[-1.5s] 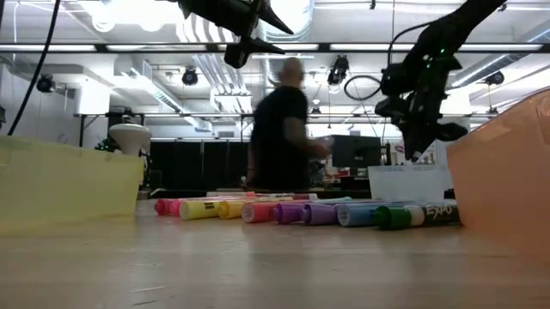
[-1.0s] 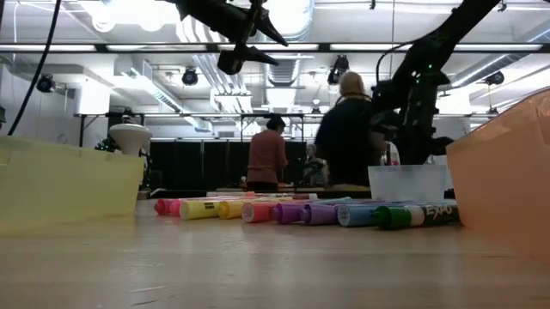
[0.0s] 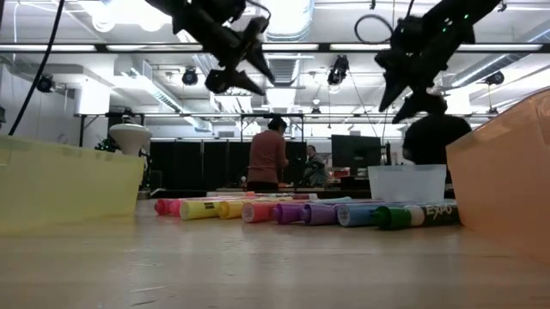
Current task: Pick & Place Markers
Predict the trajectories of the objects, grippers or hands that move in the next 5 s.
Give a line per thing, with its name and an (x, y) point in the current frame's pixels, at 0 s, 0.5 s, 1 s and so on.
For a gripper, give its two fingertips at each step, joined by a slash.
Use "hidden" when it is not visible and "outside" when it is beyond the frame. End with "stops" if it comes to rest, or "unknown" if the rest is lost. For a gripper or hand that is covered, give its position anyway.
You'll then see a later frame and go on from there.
marker with coral cap: (231, 195) (231, 195) (231, 195) (231, 195) (244, 177) (284, 105) (318, 57) (333, 30) (354, 21) (377, 15) (441, 7)
robot's left gripper: (260, 94)/(270, 82) (232, 144)/(242, 139) (223, 182)/(232, 180) (213, 198)/(221, 198) (235, 177)/(237, 176) (283, 110)/(285, 107) (316, 55)/(317, 50) (334, 31)/(336, 26) (334, 38)/(342, 17) (296, 22)/outside (287, 7)/outside
robot's right gripper: (379, 112)/(391, 124) (370, 93)/(380, 107) (368, 92)/(378, 105) (367, 91)/(378, 105) (361, 85)/(370, 100) (342, 60)/(349, 77) (330, 34)/(335, 54) (322, 23)/(324, 42) (323, 18)/(324, 23) (352, 31)/(355, 37) (421, 13)/(427, 19)

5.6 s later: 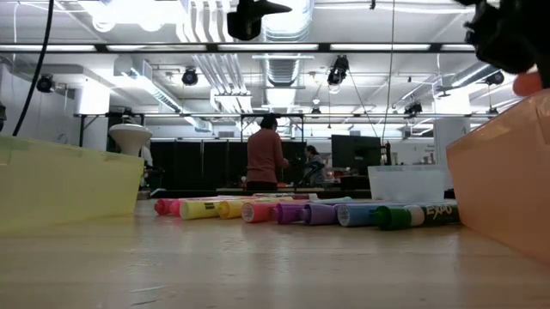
marker with black cap: (270, 196) (270, 196) (270, 196) (270, 196) (270, 196) (270, 196) (270, 196) (274, 181) (280, 163) (290, 133) (309, 87)
robot's left gripper: (287, 8)/outside (287, 9)/outside (286, 11)/outside (278, 55)/(286, 34) (280, 109)/(290, 94) (268, 164)/(280, 156) (260, 190)/(272, 188) (259, 198)/(266, 197) (266, 187)/(269, 187) (281, 127)/(283, 125) (292, 83)/(293, 79)
robot's right gripper: outside outside outside (477, 17)/(514, 55) outside outside outside outside outside outside/(395, 6) (365, 4)/(379, 28)

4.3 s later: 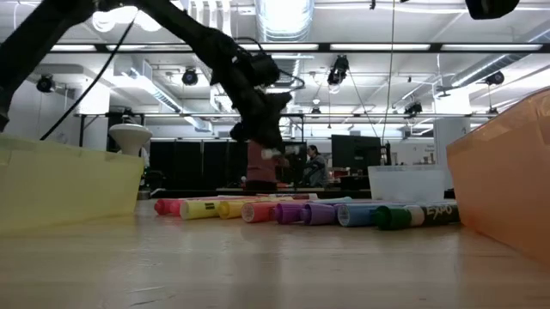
marker with black cap: (283, 152) (301, 105) (320, 59) (334, 24) (340, 14) (376, 15) (461, 12) (529, 10) hidden hidden hidden
robot's left gripper: (277, 151)/(279, 149) (286, 101)/(288, 97) (308, 57)/(309, 52) (331, 18)/(333, 12) (333, 15)/(334, 8) (328, 31)/(333, 2) (317, 31)/(322, 1) (313, 34)/(319, 4) (312, 36)/(317, 6) (308, 41)/(313, 12) (291, 85)/(298, 66)
robot's right gripper: outside/(400, 2) outside/(386, 17) (357, 23)/(372, 43) (345, 18)/(358, 39) (343, 15)/(349, 26) (343, 15)/(346, 21) (385, 14)/(391, 22) (513, 35)/(525, 41) outside outside (487, 55)/(527, 82)

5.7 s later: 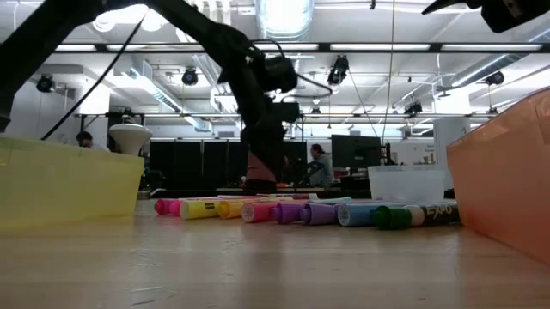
red marker: (290, 197) (290, 197) (284, 197) (294, 124) (300, 81) hidden hidden hidden hidden (514, 15) hidden
robot's left gripper: (271, 170)/(276, 169) (264, 200)/(268, 201) (265, 198)/(266, 198) (279, 144)/(282, 142) (292, 51)/(294, 46) (309, 11)/(310, 5) outside (318, 3)/outside (312, 17)/outside (309, 20)/outside (305, 25)/outside
robot's right gripper: outside/(424, 13) outside/(415, 20) (385, 2)/(403, 27) outside/(378, 13) outside/(360, 10) outside/(348, 18) outside/(338, 10) outside outside (494, 29)/(509, 36) outside

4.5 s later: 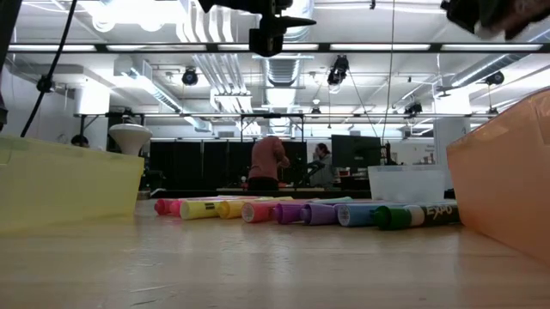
red marker: (196, 205) (196, 205) (196, 205) (196, 205) (196, 205) (196, 204) (203, 198) (247, 120) hidden hidden hidden
yellow highlighter: (228, 201) (228, 201) (228, 201) (228, 201) (228, 201) (234, 201) (255, 200) (276, 199) (292, 198) (306, 198) (317, 197)
robot's left gripper: (309, 20)/outside (305, 25)/outside (274, 67)/(284, 41) (208, 154)/(222, 141) (188, 188)/(201, 183) (187, 209)/(201, 205) (198, 206)/(201, 206) (256, 121)/(259, 118) outside outside outside
robot's right gripper: (494, 29)/(509, 36) outside (529, 127)/outside (512, 2)/outside outside/(516, 27) outside/(514, 28) outside/(499, 33) outside/(468, 15) outside outside outside

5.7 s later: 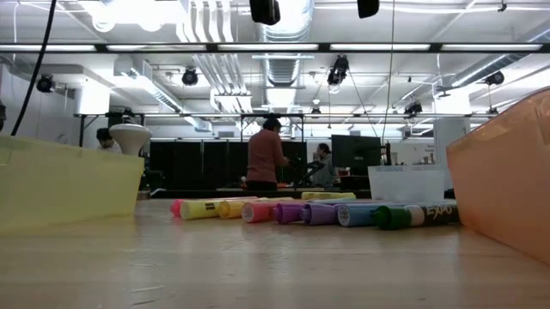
red marker: hidden hidden (443, 4) (528, 87) hidden hidden hidden hidden hidden hidden hidden
robot's left gripper: outside outside outside (283, 8)/outside (282, 10)/outside (250, 72)/(257, 55) (244, 123)/(253, 108) (301, 79)/(307, 51) (270, 91)/(277, 64) (253, 25)/outside outside
robot's right gripper: outside outside outside outside outside outside outside outside outside (373, 19)/(363, 47) (375, 108)/(361, 123)

